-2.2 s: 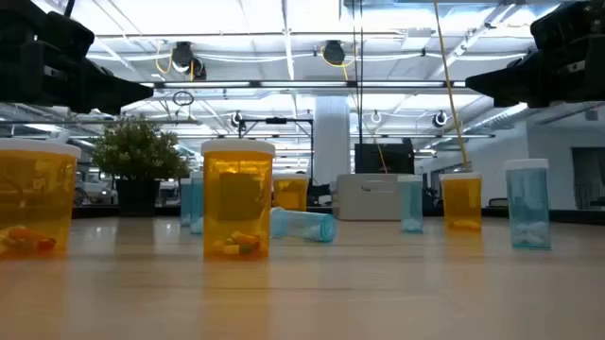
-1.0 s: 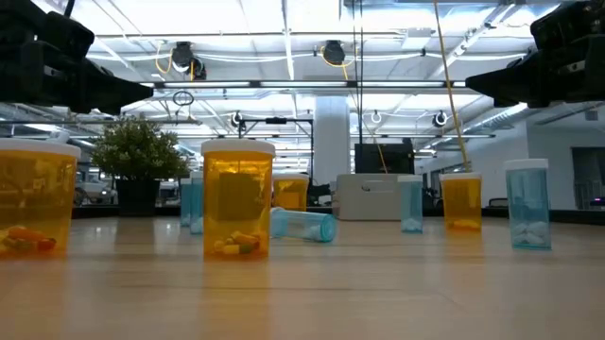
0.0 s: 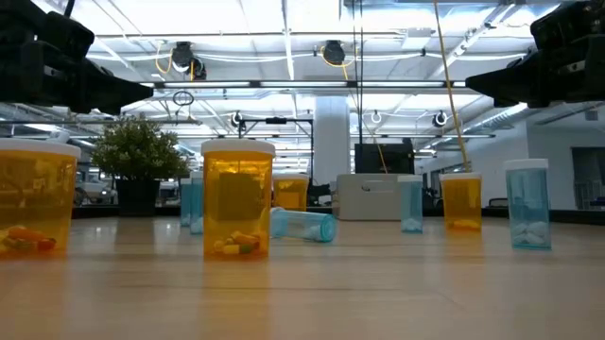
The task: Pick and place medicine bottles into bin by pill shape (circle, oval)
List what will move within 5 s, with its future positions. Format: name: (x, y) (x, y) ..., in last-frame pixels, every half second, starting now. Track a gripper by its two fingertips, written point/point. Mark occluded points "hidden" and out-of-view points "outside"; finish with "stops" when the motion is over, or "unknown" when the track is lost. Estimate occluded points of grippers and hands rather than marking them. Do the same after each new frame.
robot's left gripper: (152, 94)/(151, 93) (152, 93)/(151, 93) (153, 83)/(152, 82) (150, 58)/(148, 57) outside outside outside outside (222, 27)/(221, 25) (210, 84)/(204, 80) (195, 137)/(181, 136)
robot's right gripper: (473, 104)/(473, 104) (473, 104)/(473, 104) (473, 104)/(473, 104) (473, 104)/(473, 104) (473, 104)/(473, 104) (473, 104)/(473, 104) (474, 24)/(474, 24) outside (393, 14)/(393, 14) (399, 33)/(399, 33) (396, 38)/(396, 38)

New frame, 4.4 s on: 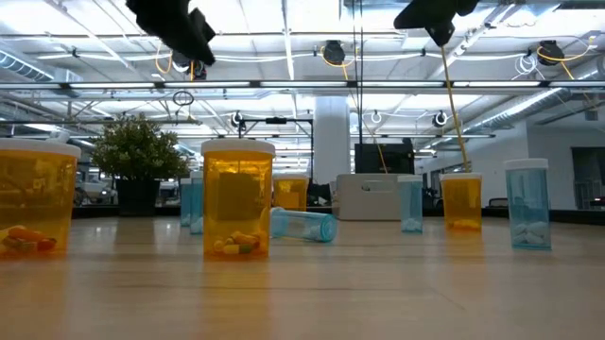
robot's left gripper: (213, 70)/(209, 67) (197, 127)/(185, 126) (201, 158)/(189, 159) (189, 187)/(179, 191) (184, 208)/(176, 211) (180, 209)/(173, 210) (184, 216)/(178, 219) (194, 229)/(188, 236) (195, 232)/(189, 239) stops
robot's right gripper: (398, 31)/(398, 31) (397, 36)/(397, 36) (395, 42)/(395, 42) (395, 42)/(395, 42) (396, 43)/(396, 43) (382, 37)/(382, 37) (380, 32)/(380, 32) (380, 32)/(380, 32) (380, 32)/(380, 32) (380, 32)/(380, 32) (370, 50)/(370, 50)

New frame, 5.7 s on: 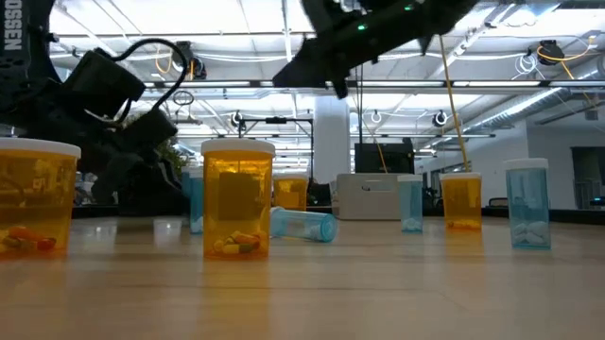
blue pill bottle with white cap: (192, 192) (199, 177) (216, 146) (217, 146) (218, 146) (218, 145) (245, 147) (278, 148) (321, 148) hidden hidden
robot's left gripper: (203, 209)/(200, 210) (207, 193)/(204, 194) (225, 166)/(223, 167) (227, 162)/(225, 163) (227, 162)/(225, 163) (227, 163)/(224, 163) (211, 177)/(208, 182) stops
robot's right gripper: (272, 92)/(272, 92) (218, 105)/(225, 111) (212, 109)/(225, 119) (216, 122)/(227, 128) (217, 127)/(222, 129) (217, 127)/(223, 130) (231, 133)/(236, 136) (279, 137)/(283, 138) (330, 153)/(335, 153) (354, 180)/(360, 179) (367, 194)/(373, 193)

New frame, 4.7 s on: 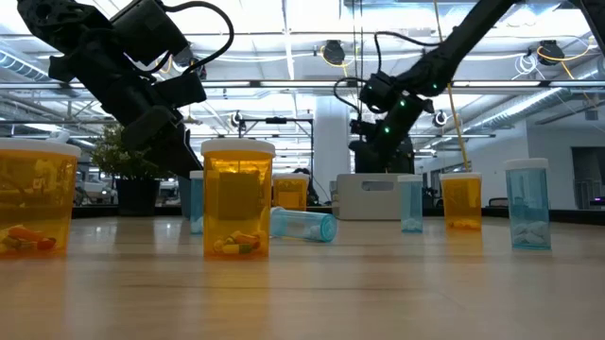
robot's left gripper: (209, 179)/(208, 183) (209, 179)/(208, 182) (209, 178)/(208, 182) (208, 179)/(205, 183) (181, 195)/(172, 200) (156, 200)/(141, 209) (147, 219)/(135, 230) (153, 212)/(132, 219) stops
robot's right gripper: (360, 187)/(366, 186) (368, 196)/(375, 195) (367, 188)/(378, 186) (370, 141)/(379, 142) (362, 105)/(367, 114) (318, 76)/(325, 91) (235, 100)/(249, 113) (192, 142)/(208, 156) (191, 176)/(205, 186) (196, 179)/(205, 185) (197, 181)/(203, 186)

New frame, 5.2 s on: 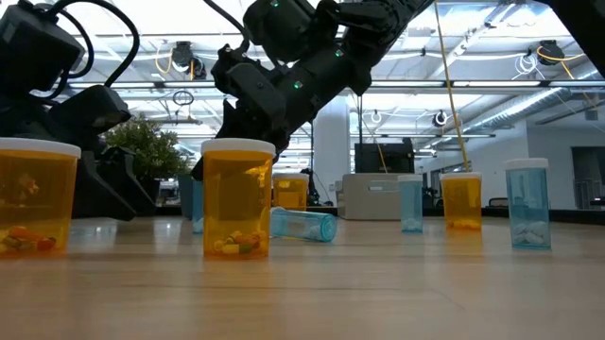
blue pill bottle with white cap: (203, 202) (225, 168) (268, 159) (314, 153) (344, 148) hidden hidden hidden hidden hidden hidden
robot's left gripper: (154, 210)/(133, 217) (155, 209)/(134, 216) (156, 208)/(135, 216) (163, 201)/(147, 204) (171, 181)/(154, 179) (172, 180)/(155, 178) (174, 176)/(157, 172) stops
robot's right gripper: (197, 181)/(203, 186) (220, 146)/(224, 152) (281, 103)/(284, 107) (324, 125)/(329, 127) (345, 156)/(350, 157) (351, 177)/(357, 178) (354, 194)/(360, 194) (352, 189)/(362, 190) (360, 143)/(370, 147) (381, 100)/(389, 109) (395, 84)/(399, 96)

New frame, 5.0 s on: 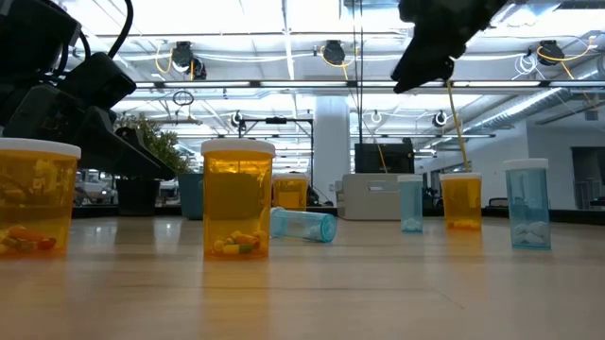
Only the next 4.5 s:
robot's right gripper: (398, 85)/(401, 96) (407, 77)/(406, 91) (409, 123)/(406, 131) (405, 159)/(401, 163) (410, 173)/(405, 177) (405, 173)/(401, 177) (409, 187)/(405, 192) (408, 189)/(404, 192) (409, 197)/(407, 199) (399, 188)/(397, 190)

